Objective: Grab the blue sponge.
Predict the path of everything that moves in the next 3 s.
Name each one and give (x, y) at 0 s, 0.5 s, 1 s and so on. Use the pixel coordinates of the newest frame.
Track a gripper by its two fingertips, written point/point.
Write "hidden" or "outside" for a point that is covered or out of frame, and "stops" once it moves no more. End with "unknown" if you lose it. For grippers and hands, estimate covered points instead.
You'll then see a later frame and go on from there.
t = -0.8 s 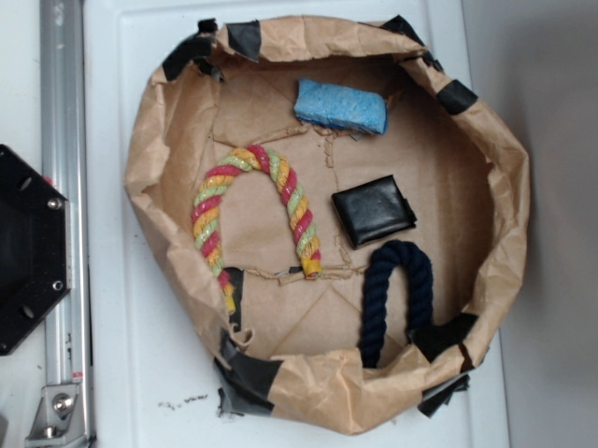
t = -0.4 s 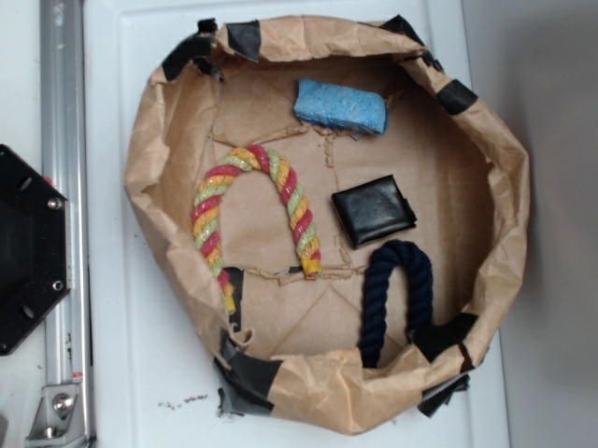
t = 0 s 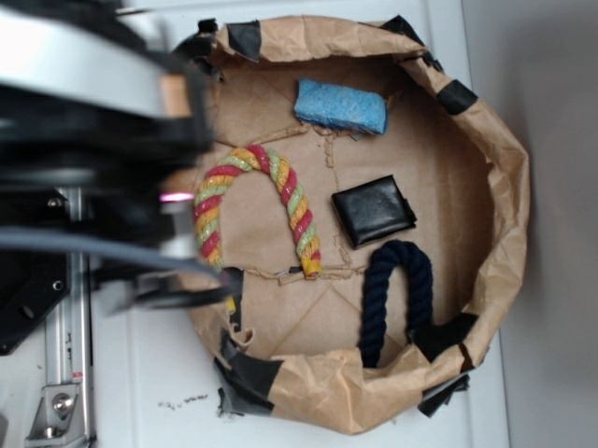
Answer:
black leather wallet: (374, 211) (374, 211) (374, 211) (374, 211) (381, 213) (385, 215) (386, 216)
black robot gripper: (154, 135)/(149, 231) (283, 135)/(266, 221) (301, 81)/(287, 159) (334, 67)/(320, 141) (354, 78)/(342, 146) (356, 91)/(347, 146) (355, 99)/(346, 146)

